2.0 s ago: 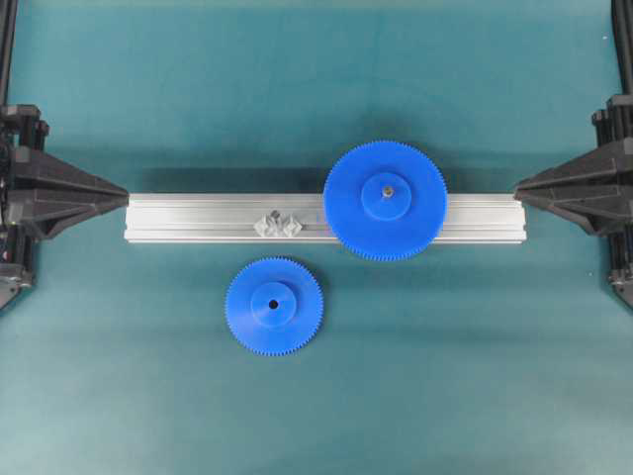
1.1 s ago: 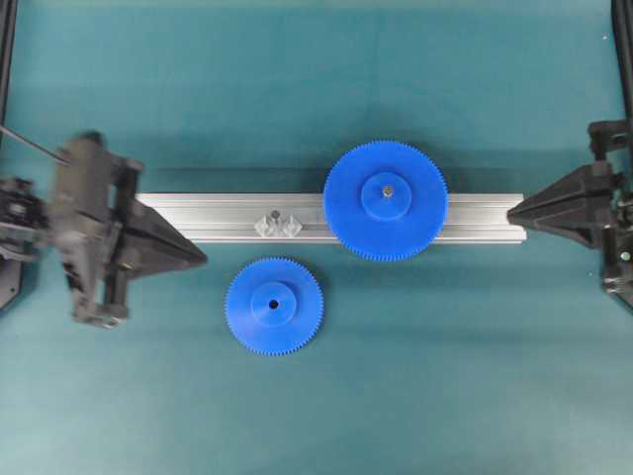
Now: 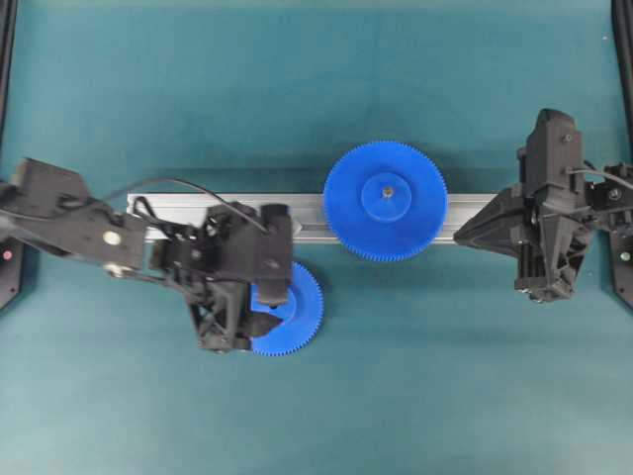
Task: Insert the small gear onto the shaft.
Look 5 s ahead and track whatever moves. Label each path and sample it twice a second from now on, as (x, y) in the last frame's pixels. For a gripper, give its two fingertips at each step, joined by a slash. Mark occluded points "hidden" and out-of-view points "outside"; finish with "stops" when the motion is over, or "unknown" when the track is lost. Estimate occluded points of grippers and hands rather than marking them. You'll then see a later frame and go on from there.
small blue gear: (274, 306) (274, 306) (274, 306) (274, 306) (276, 306) (277, 307) (281, 304) (283, 281) (281, 229) (286, 222) (287, 220)
robot's left gripper: (288, 263)/(284, 330) (288, 270)/(285, 334) (288, 271)/(285, 335) (284, 274)/(281, 338) (281, 278)/(277, 341) (282, 284)/(278, 336) (291, 282)/(288, 334) (285, 238)/(285, 294) (286, 190)/(286, 244) (290, 196)/(290, 249) (268, 196)/(266, 248)

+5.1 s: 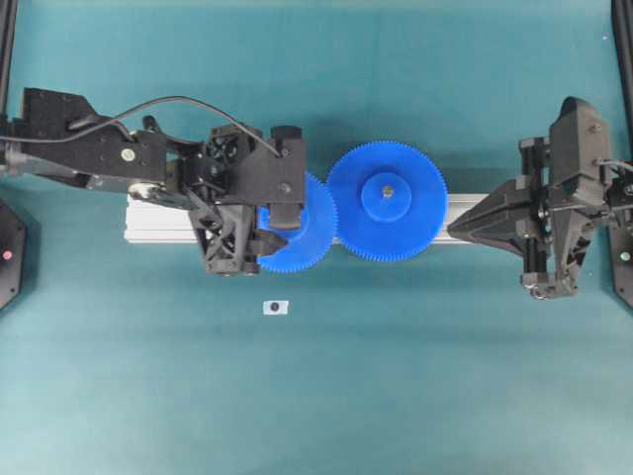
robot's left gripper: (265, 196)/(263, 248) (256, 192)/(253, 244) (264, 177)/(261, 228) (266, 173)/(263, 231) (270, 157)/(268, 222) (234, 142)/(236, 211) (208, 160)/(206, 232) (190, 168)/(185, 240) (182, 169)/(178, 238) (165, 168)/(162, 236) (157, 169)/(154, 237)
robot's right gripper: (450, 233)/(450, 227) (450, 233)/(450, 227) (451, 234)/(451, 228) (451, 234)/(451, 229) (451, 234)/(451, 229) (452, 234)/(453, 229) (459, 233)/(459, 227) (517, 218)/(517, 213) (535, 216)/(535, 211) (541, 210)/(541, 204) (543, 209)/(543, 203)

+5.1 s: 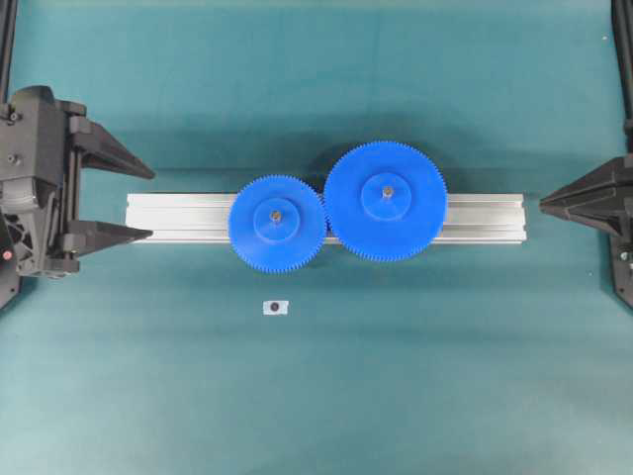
robot's left gripper: (156, 170)/(153, 237) (151, 171)/(148, 238) (143, 170)/(140, 238) (139, 171)/(135, 237) (138, 172)/(135, 238) stops

